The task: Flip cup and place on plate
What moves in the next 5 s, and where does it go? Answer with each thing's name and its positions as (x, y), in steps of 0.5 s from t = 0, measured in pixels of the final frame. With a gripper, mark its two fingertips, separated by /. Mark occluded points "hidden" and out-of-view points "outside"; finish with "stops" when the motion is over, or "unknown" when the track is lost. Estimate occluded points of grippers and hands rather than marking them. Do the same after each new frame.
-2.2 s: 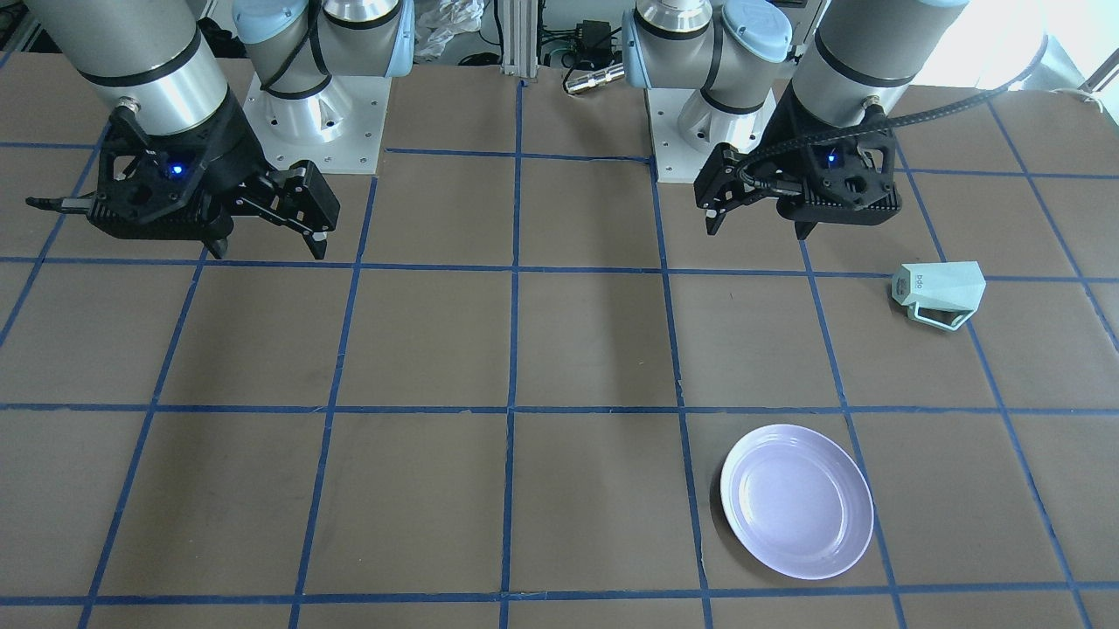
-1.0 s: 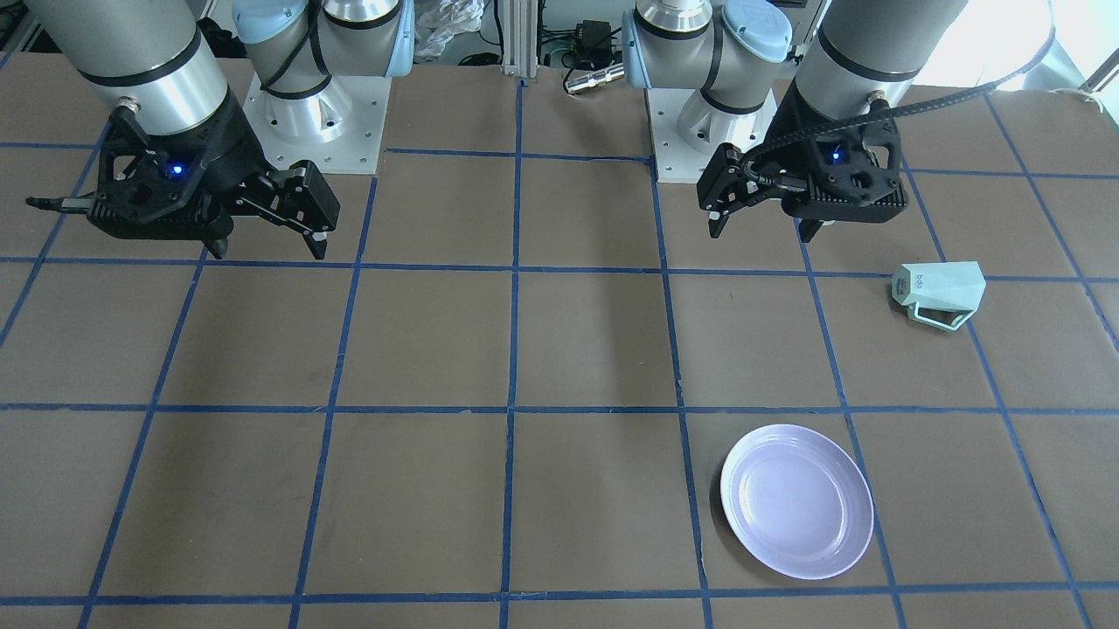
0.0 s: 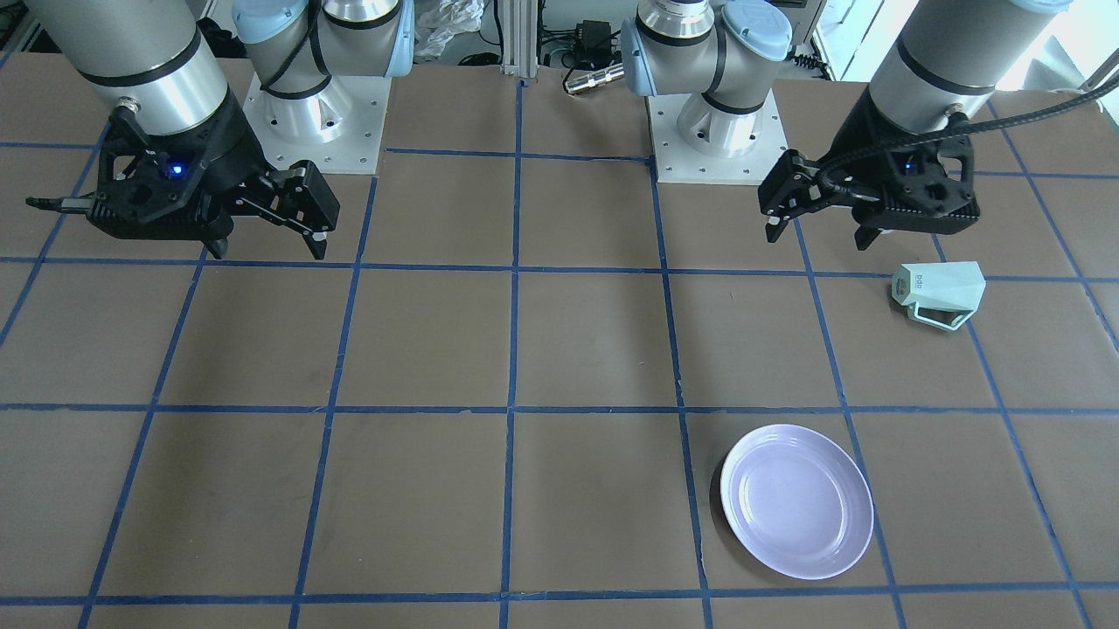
robot's left gripper: (856, 244)/(774, 237) (961, 242)/(882, 229) (1025, 237)/(961, 222) (1035, 251)/(984, 233) (1032, 265)/(990, 247) (1010, 278)/(980, 261) (975, 281)/(958, 261) (949, 280)/(941, 259) (943, 282)/(938, 267) (938, 272)/(937, 268) (942, 266)/(942, 265)

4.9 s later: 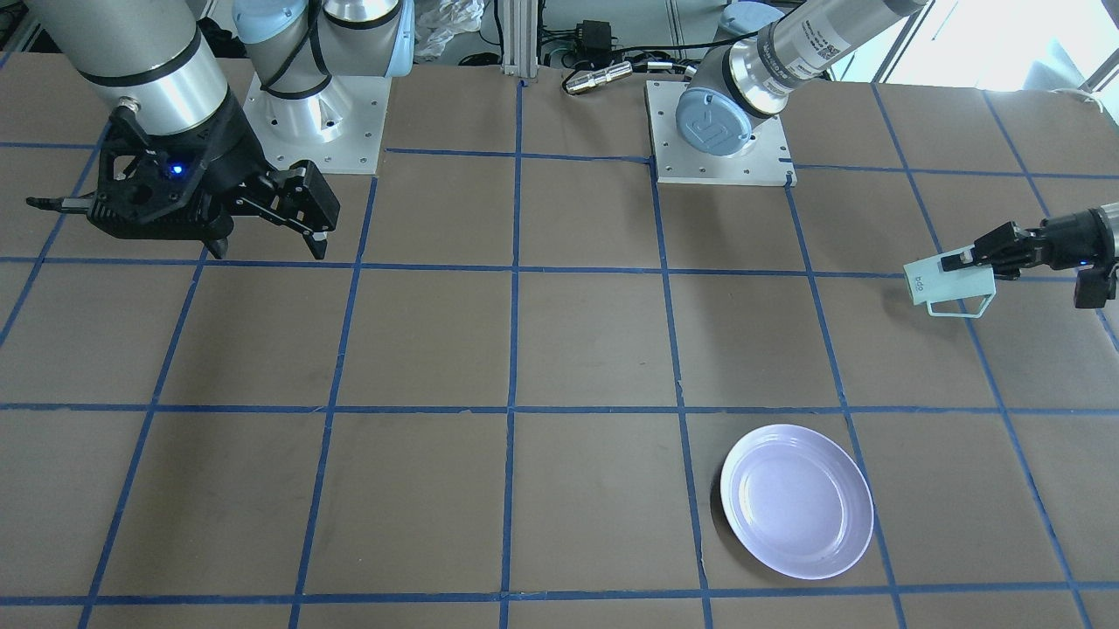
mint green faceted cup: (951, 281) (953, 286) (954, 291) (939, 319) (909, 366) (876, 409) (841, 449) (812, 484) stops
robot's left gripper: (941, 266)/(941, 265) (948, 262)/(947, 260) (946, 263)/(944, 262) (918, 295)/(915, 294) (878, 345)/(876, 343) (846, 389)/(843, 387) (813, 432)/(810, 430) (783, 459)/(780, 457) (779, 469)/(776, 467) (798, 476)/(769, 460) (834, 449)/(765, 416)

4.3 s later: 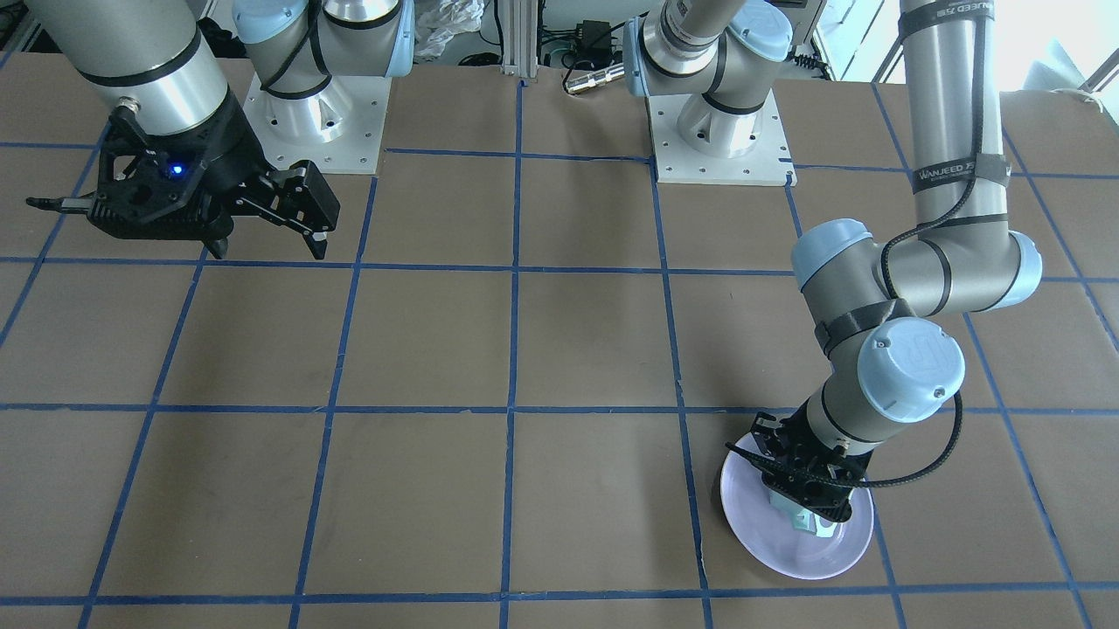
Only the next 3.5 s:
robot's left gripper: (783, 470)/(778, 468) (819, 472)/(763, 444) (841, 403)/(766, 375) (828, 304)/(749, 290) (792, 221)/(712, 219) (774, 195)/(694, 199) (778, 202)/(697, 206) (779, 204)/(697, 207)

